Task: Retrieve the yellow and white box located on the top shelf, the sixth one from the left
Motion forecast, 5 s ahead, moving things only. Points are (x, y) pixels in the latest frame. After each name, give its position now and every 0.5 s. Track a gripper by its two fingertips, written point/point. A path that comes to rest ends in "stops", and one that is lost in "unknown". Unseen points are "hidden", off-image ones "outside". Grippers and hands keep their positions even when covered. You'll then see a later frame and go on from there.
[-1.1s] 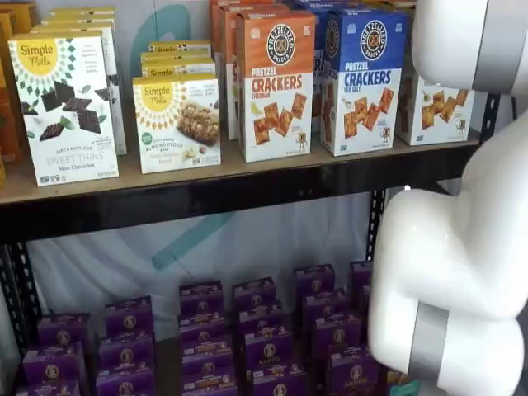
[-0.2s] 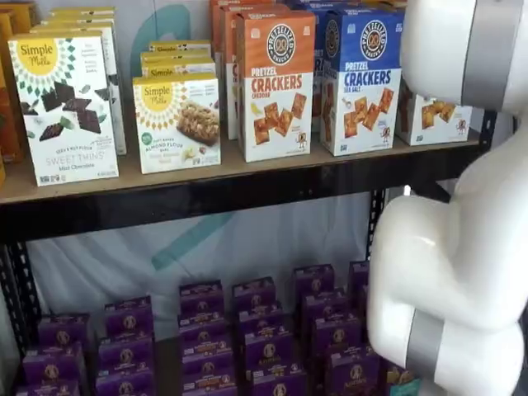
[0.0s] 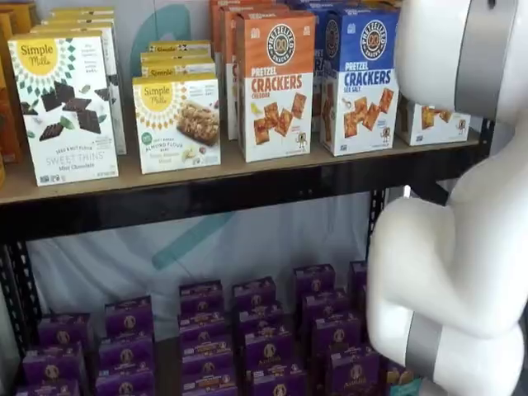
robot gripper: (421, 92)/(495, 89) (424, 92)/(498, 89) (428, 78)/(497, 74) (429, 64)/(494, 61) (427, 60)/(491, 56) (427, 57)/(490, 54) (427, 57)/(490, 54) (428, 58)/(487, 55) stops

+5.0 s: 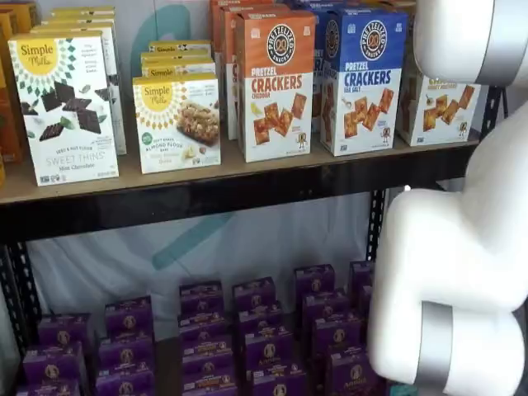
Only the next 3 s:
yellow and white pretzel cracker box: (443, 73) (444, 73) (445, 73) (453, 76) (462, 83) (466, 99) (464, 113)
robot gripper: (428, 59)/(484, 55) (428, 59)/(484, 55) (429, 59)/(485, 55) (436, 61)/(494, 59) (445, 68)/(505, 66) (446, 83)/(512, 81) (442, 96)/(512, 94)

